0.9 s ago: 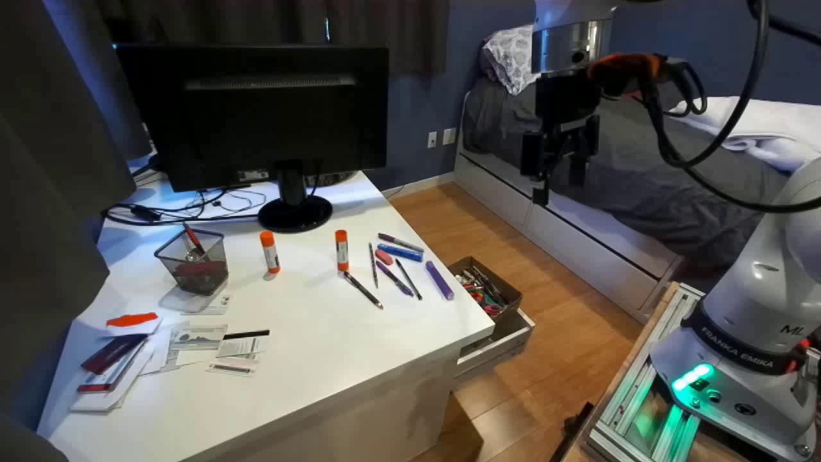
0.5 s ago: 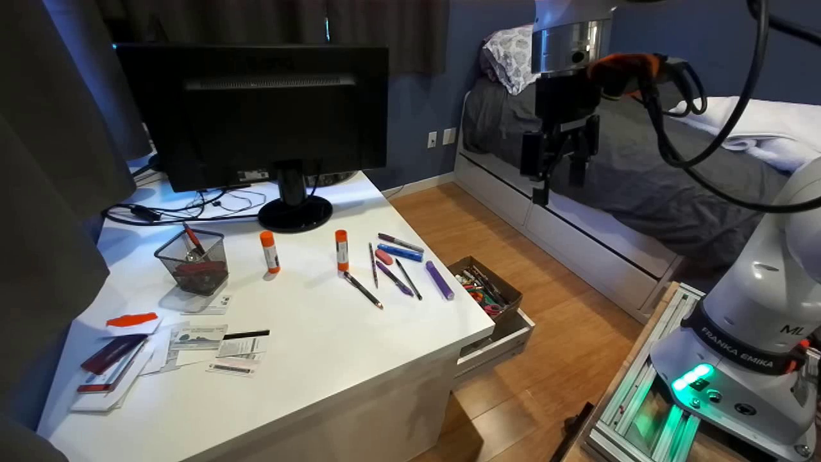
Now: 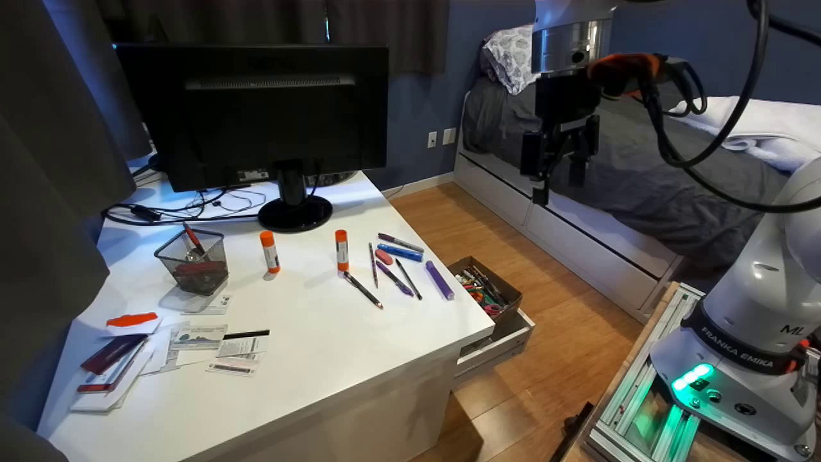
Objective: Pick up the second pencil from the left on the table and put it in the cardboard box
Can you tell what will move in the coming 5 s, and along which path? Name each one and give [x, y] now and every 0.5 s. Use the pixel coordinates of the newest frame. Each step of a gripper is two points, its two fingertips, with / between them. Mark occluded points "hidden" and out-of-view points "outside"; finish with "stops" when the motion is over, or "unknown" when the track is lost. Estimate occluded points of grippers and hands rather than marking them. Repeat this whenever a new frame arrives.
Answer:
gripper: [575, 185]/[541, 201] [571, 185]/[536, 200] [531, 193]/[488, 201] [490, 216]/[446, 220] [459, 243]/[417, 246] [446, 254]/[404, 258] [444, 254]/[404, 256] [423, 264]/[399, 265] [402, 269]/[385, 269] [393, 272]/[377, 272] [387, 276]/[371, 275]

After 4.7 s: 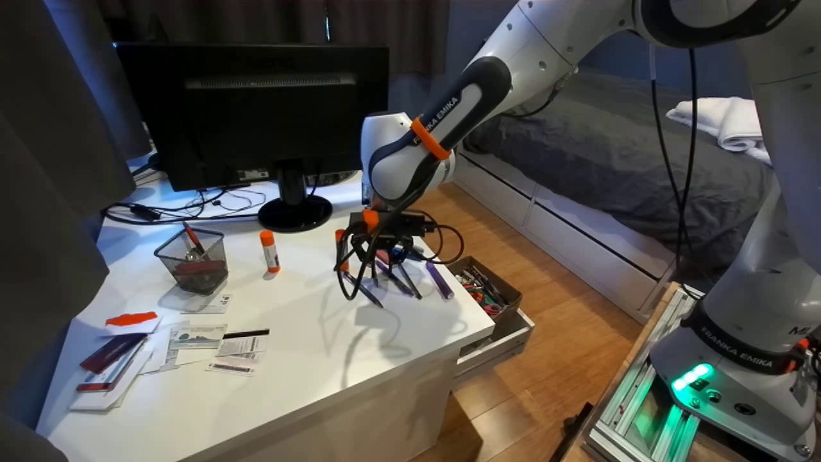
thin purple-grey pencil: [373, 264] [373, 264] [374, 265] [376, 265] [392, 251] [452, 233] [499, 233] [508, 254] [503, 267] [495, 277] [484, 288]
black pencil: [408, 278] [408, 278] [411, 278] [421, 277] [428, 276] stops
gripper: [391, 275]/[375, 275] [384, 276]/[369, 276] [379, 278]/[371, 278] [381, 277]/[377, 277] [390, 262]/[387, 262] [461, 240]/[458, 240] [509, 238]/[505, 239] [519, 261]/[516, 261] [517, 265]/[514, 266] [509, 274]/[506, 275] [492, 288]/[490, 289]

